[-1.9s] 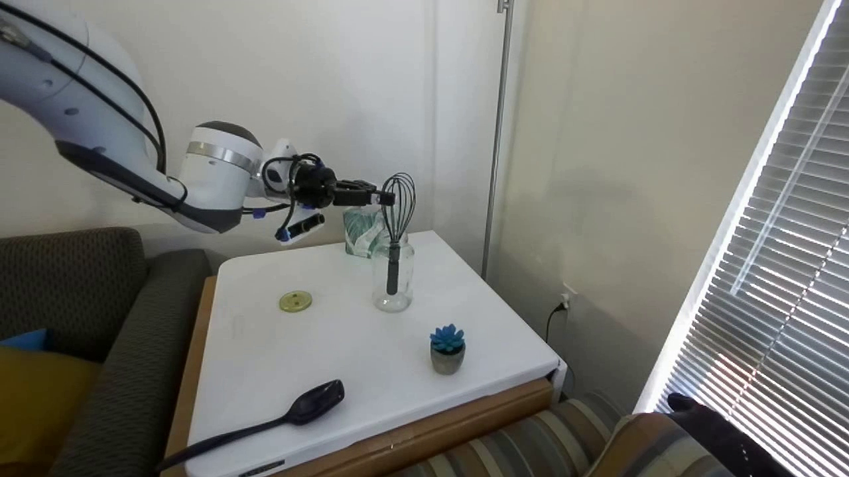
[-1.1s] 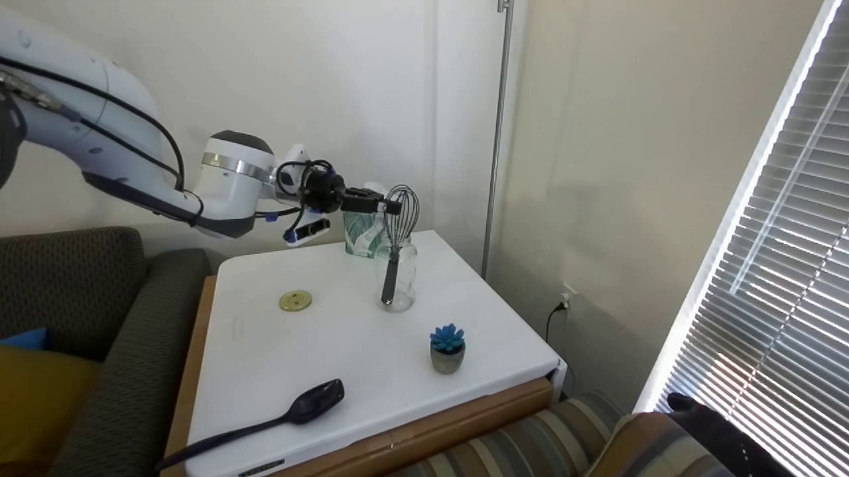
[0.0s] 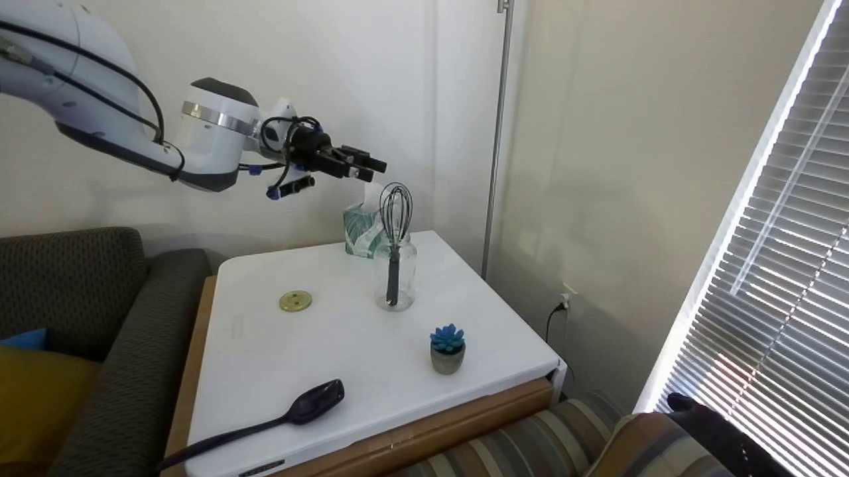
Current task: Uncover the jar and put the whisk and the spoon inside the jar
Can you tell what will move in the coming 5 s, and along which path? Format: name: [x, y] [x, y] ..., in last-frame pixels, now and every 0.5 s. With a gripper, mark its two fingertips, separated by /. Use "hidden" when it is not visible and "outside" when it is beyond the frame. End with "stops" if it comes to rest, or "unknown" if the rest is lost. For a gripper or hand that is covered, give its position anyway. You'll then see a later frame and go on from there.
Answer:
gripper: [371, 175]/[382, 168] [372, 172]/[386, 162] [363, 185]/[375, 170] [358, 189]/[370, 174] [352, 203]/[369, 186] [352, 217]/[367, 197] [349, 260]/[361, 230] [319, 309]/[337, 275] [308, 353]/[332, 316] [324, 379]/[351, 339] [337, 391]/[364, 353]

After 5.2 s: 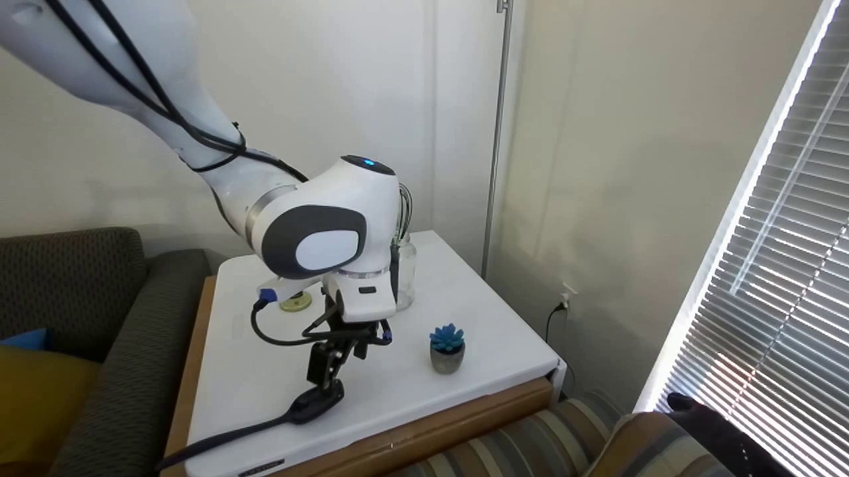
black slotted spoon: [263, 424] [263, 424] [263, 424] [263, 424] [260, 425] [269, 425] [279, 425] [306, 404] [330, 347] [358, 293] [397, 247]
gripper: [330, 392]/[359, 357] [314, 388]/[347, 359] [310, 393]/[344, 365] [317, 406]/[351, 377] [327, 408]/[351, 387] [336, 402]/[344, 396] [340, 400]/[346, 395] [366, 357]/[370, 354] [382, 297]/[385, 294] [392, 255]/[395, 253] [423, 198]/[425, 196]

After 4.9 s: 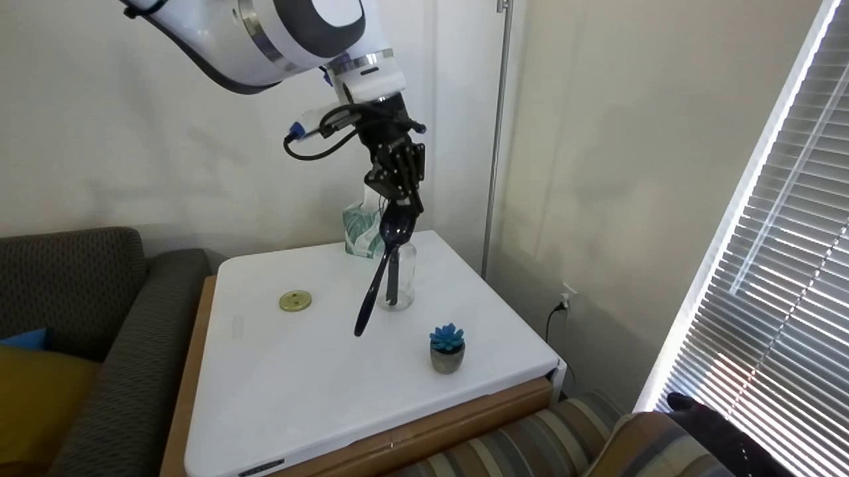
wire whisk with dark handle: [395, 241] [395, 241] [395, 241] [392, 240] [389, 238] [386, 241] [379, 246] [369, 253] [360, 254] stops
clear glass jar: [395, 277] [395, 277] [395, 277] [393, 275] [391, 273] [386, 275] [378, 281] [368, 286] stops
black slotted spoon: [385, 261] [420, 215] [426, 181] [411, 174] [393, 172] [388, 187] [379, 205] [367, 242] [362, 264] stops
gripper: [415, 214]/[417, 211] [435, 164]/[437, 161] [435, 133]/[437, 129] [417, 100]/[419, 96] [406, 122]/[408, 117] [408, 136]/[410, 132] [399, 159]/[401, 155] [385, 201]/[387, 197] [382, 224]/[385, 219] [374, 224]/[389, 198] [367, 199]/[388, 164]

